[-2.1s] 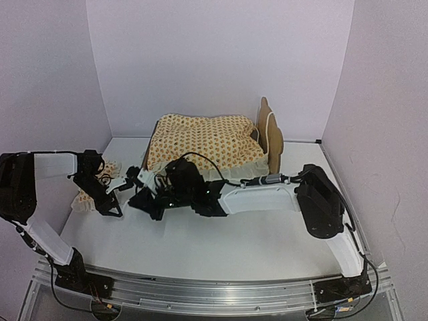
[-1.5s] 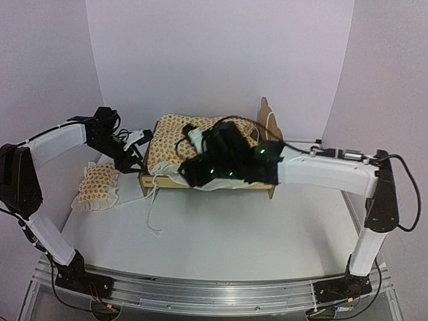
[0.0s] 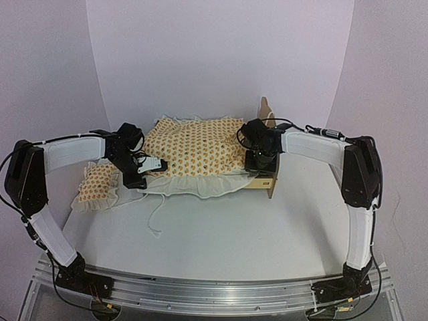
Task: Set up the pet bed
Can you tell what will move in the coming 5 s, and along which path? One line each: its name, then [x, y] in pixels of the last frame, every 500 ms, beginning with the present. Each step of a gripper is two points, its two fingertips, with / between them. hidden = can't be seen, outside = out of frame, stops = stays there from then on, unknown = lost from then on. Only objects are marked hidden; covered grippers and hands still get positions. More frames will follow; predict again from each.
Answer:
robot's left gripper: [143, 175]/[145, 188] [154, 158]/[154, 178] [173, 140]/[178, 154] [179, 144]/[184, 157] [179, 144]/[184, 157] [202, 151]/[204, 167] [239, 143]/[239, 159] [244, 153]/[244, 153] [247, 146]/[246, 152] [250, 148]/[250, 151] [246, 148]/[246, 148]
robot's right gripper: [254, 171]/[256, 171] [256, 116]/[272, 121] [260, 105]/[273, 110] [257, 139]/[270, 143] [257, 131]/[257, 131] [239, 138]/[240, 138] [237, 143]/[238, 143] [242, 143]/[242, 143] [247, 140]/[247, 140] [245, 138]/[246, 138] [237, 129]/[257, 131]

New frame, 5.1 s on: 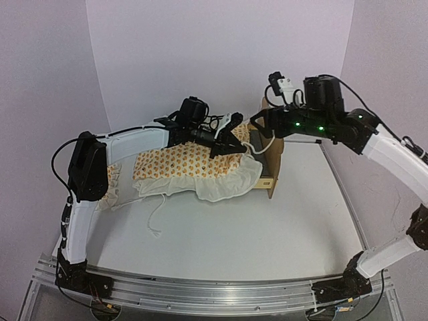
robot's right gripper: [250, 121]/[270, 116] [265, 158]/[265, 132] [267, 166]/[261, 143] [262, 149]/[262, 148] [255, 151]/[256, 140] [245, 150]/[247, 141] [244, 152]/[245, 144] [245, 154]/[246, 145] [246, 157]/[248, 148] [247, 148]/[247, 148] [253, 143]/[253, 143]

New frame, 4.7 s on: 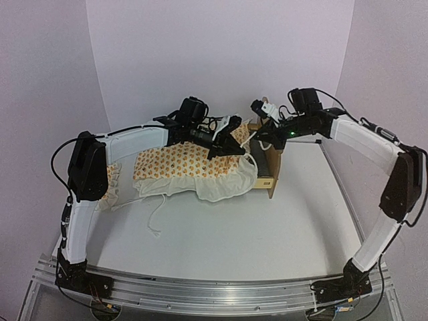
robot's left gripper: [244, 152]/[244, 152] [246, 152]/[246, 152] [242, 153]/[242, 154] [235, 165]/[235, 166] [233, 166]/[233, 166] [232, 164]/[232, 165] [230, 158]/[229, 158] [230, 157]/[230, 157] [231, 155]/[231, 155] [226, 162]/[226, 163] [224, 164]/[224, 165]
robot's right gripper: [253, 137]/[253, 137] [256, 153]/[256, 153] [233, 182]/[244, 183] [254, 165]/[263, 163] [248, 178]/[257, 175] [252, 173]/[252, 173] [257, 141]/[257, 141] [256, 141]/[256, 141] [257, 138]/[258, 138] [254, 159]/[254, 159] [247, 167]/[254, 165]

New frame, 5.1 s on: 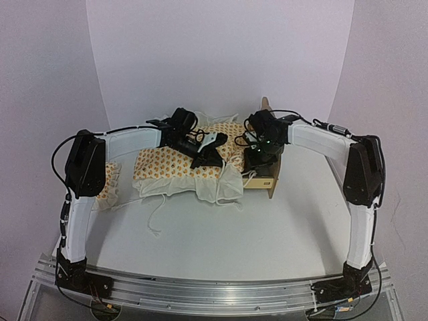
robot's left gripper: [224, 164]/[224, 165] [224, 164]/[224, 165] [224, 164]/[224, 165] [223, 163]/[223, 163] [222, 163]/[222, 163] [221, 162]/[219, 173] [228, 160]/[223, 174] [249, 168]/[246, 182] [255, 178]/[256, 189] [255, 182]/[256, 192] [259, 174]/[260, 190]
robot's right gripper: [246, 169]/[255, 167] [247, 166]/[261, 166] [251, 175]/[252, 175] [250, 156]/[250, 155] [246, 179]/[246, 179] [246, 183]/[247, 183] [247, 174]/[255, 174] [252, 131]/[262, 133] [276, 126]/[288, 128] [283, 141]/[294, 143] [279, 185]/[287, 189]

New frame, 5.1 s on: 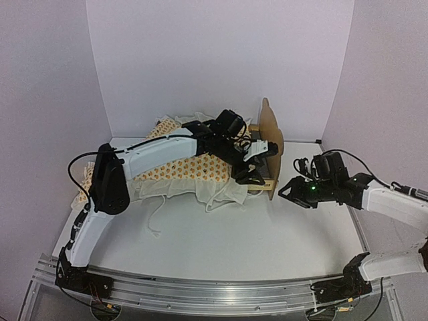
patterned ruffled mattress cushion with ties: [193, 159] [193, 159] [192, 160] [189, 161] [187, 161] [187, 161] [186, 160] [185, 159] stops
wooden pet bed frame: [216, 155] [216, 155] [213, 154] [209, 154] [209, 154] [209, 153] [207, 152] [205, 152] stops
robot's left gripper: [262, 166]/[263, 183] [227, 163]/[226, 179] [222, 182]/[221, 192] [223, 186]/[223, 188] [224, 185]/[224, 187] [225, 183]/[225, 185] [221, 183]/[222, 184] [222, 182]/[223, 184] [223, 181]/[223, 183] [223, 180]/[223, 181] [215, 181]/[215, 183]
robot's right gripper: [278, 193]/[286, 197] [257, 204]/[265, 209] [252, 200]/[260, 205] [250, 197]/[258, 203] [266, 187]/[272, 194] [260, 189]/[269, 197] [255, 194]/[265, 199] [247, 191]/[263, 195] [248, 196]/[263, 197] [256, 196]/[256, 196] [258, 214]/[258, 214]

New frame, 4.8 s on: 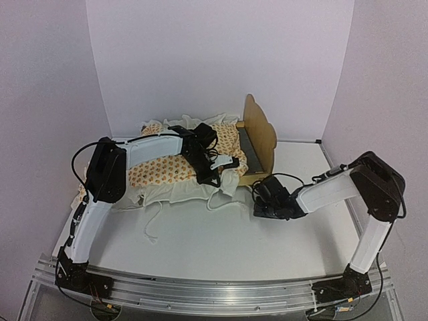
patterned ruffled mattress cushion with ties: [184, 159] [182, 156] [183, 156] [183, 156] [183, 155] [191, 155] [196, 158] stops
robot's left gripper: [218, 183]/[218, 185] [213, 180]/[213, 182] [221, 164]/[218, 179] [234, 138]/[243, 152] [235, 160]/[243, 169] [249, 158]/[250, 158] [257, 153]/[266, 166] [245, 156]/[240, 172] [226, 214]/[221, 229] [231, 201]/[229, 217] [229, 210]/[229, 211]
robot's right gripper: [261, 207]/[261, 207] [256, 219]/[256, 219] [248, 208]/[248, 208] [266, 204]/[266, 204] [266, 201]/[266, 201] [269, 204]/[270, 204] [278, 215]/[278, 215] [280, 213]/[280, 213] [261, 183]/[262, 183] [261, 172]/[261, 172] [266, 156]/[266, 156]

